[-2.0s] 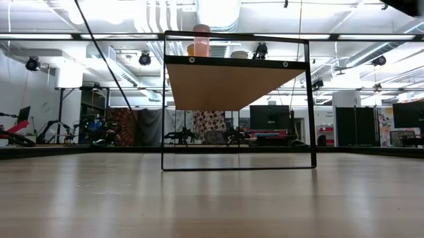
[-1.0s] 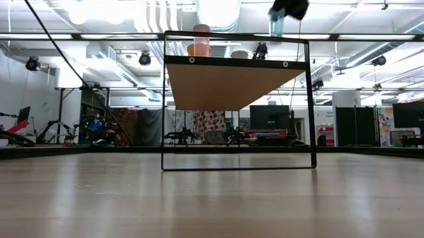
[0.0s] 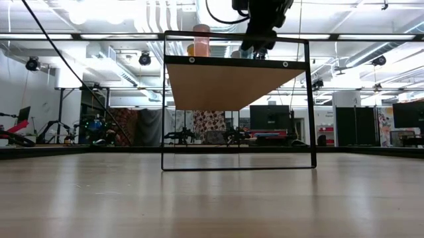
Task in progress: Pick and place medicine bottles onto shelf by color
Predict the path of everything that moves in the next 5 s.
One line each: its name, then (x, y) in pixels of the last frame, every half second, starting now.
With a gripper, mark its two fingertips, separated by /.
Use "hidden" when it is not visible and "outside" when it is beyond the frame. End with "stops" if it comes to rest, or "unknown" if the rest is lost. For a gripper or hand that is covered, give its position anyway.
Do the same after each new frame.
robot's left gripper: outside outside outside outside (194, 19)/(194, 19) (195, 59)/(195, 59) (193, 58)/(193, 58) outside outside stops
robot's right gripper: (242, 53)/(242, 58) (241, 56)/(242, 62) (243, 37)/(244, 48) outside/(268, 1) outside outside outside/(301, 3) outside outside outside outside

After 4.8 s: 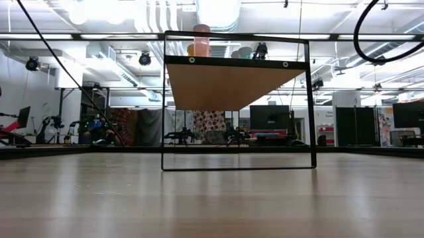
pink medicine bottle: hidden hidden hidden hidden (359, 37) (283, 49) (281, 48) (279, 47) (276, 47) (270, 50) (270, 50)
robot's right gripper: outside outside outside outside (343, 27)/(345, 32) (278, 48)/(281, 51) (259, 64)/(260, 67) (271, 52)/(271, 57) (271, 39)/(270, 45) (269, 41)/(267, 49) (268, 40)/(265, 48)

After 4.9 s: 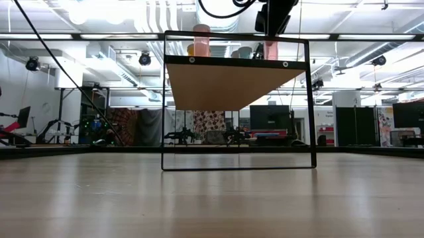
robot's right gripper: (270, 41)/(268, 49) (264, 26)/(261, 38) outside/(298, 13) outside (356, 38)/(351, 39) (343, 24)/(340, 24) outside outside outside outside outside

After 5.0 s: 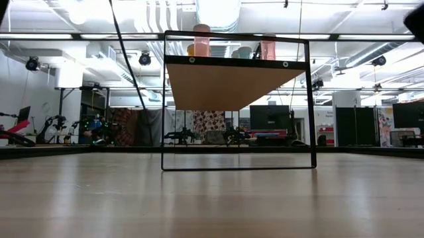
pink medicine bottle: hidden hidden hidden hidden hidden hidden hidden (217, 34) (217, 51) hidden hidden
robot's right gripper: outside outside outside outside outside outside outside (223, 9)/(224, 12) (218, 48)/(219, 51) (215, 66)/(216, 68) (216, 68)/(217, 70)

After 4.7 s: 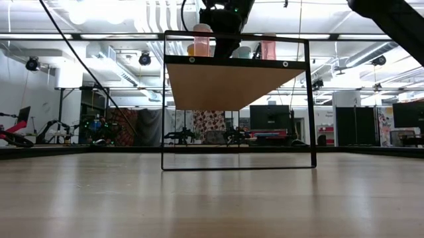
robot's left gripper: outside outside outside outside outside (99, 31)/(96, 30) (99, 49)/(97, 48) (99, 69)/(97, 69) (100, 77)/(97, 78) (100, 84)/(97, 86) (100, 91)/(97, 93)
robot's right gripper: (216, 68)/(217, 69) (216, 68)/(217, 70) (217, 71)/(218, 74) (226, 22)/(226, 28) outside (315, 7)/(312, 8) (334, 7)/(332, 9) (325, 19)/(325, 20) (325, 75)/(324, 75) (328, 79)/(327, 79) (328, 80)/(326, 81)

